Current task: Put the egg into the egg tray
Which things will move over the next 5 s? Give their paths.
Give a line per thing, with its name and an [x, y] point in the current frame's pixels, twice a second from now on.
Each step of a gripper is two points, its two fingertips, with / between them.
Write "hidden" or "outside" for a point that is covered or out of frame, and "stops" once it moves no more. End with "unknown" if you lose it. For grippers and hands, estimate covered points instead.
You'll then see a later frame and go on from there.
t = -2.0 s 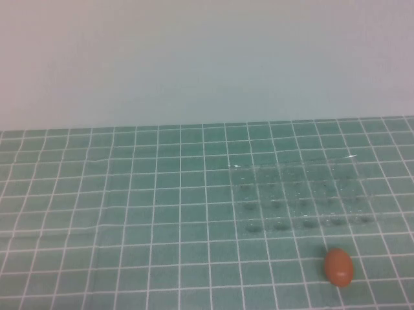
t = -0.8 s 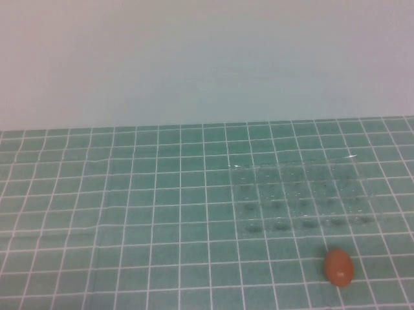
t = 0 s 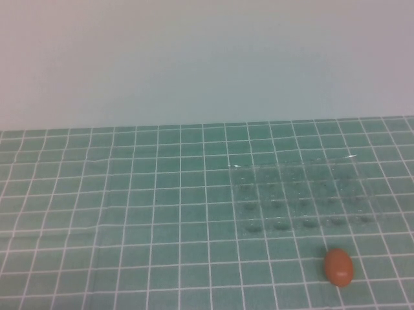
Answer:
brown egg: [339, 267] [339, 267] [339, 267] [339, 267] [339, 267] [339, 267] [339, 267] [339, 267] [339, 267] [339, 267] [334, 238]
robot's right gripper: outside outside [407, 142]/[407, 142] [371, 171]/[371, 171] [398, 203]/[398, 203] [359, 220]/[360, 220] [325, 252]/[357, 247] [333, 248]/[364, 243] [324, 259]/[354, 254] [323, 270]/[351, 266] [324, 258]/[344, 252]

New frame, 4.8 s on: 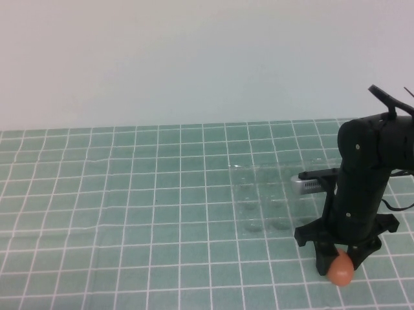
brown egg: [340, 267] [327, 196] [320, 138] [292, 145] [263, 160] [257, 187] [254, 204] [256, 205] [257, 207] [257, 210] [256, 213]
robot's right gripper: [325, 269]/[348, 265] [310, 194]/[329, 184] [296, 92]/[316, 78] [283, 157]/[299, 138] [251, 168]/[268, 153] [240, 194]/[255, 178] [242, 216]/[256, 199] [245, 215]/[259, 199] [246, 217]/[260, 201] [246, 216]/[261, 200] [245, 222]/[260, 207]

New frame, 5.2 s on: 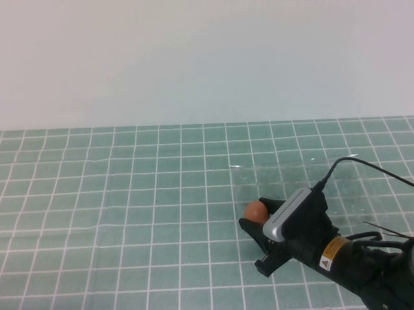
robot's right gripper: [245, 223]/[260, 207] [246, 221]/[265, 203] [245, 213]/[267, 192] [297, 177]/[298, 177] [305, 182]/[305, 182] [348, 171]/[348, 171] outside outside outside stops

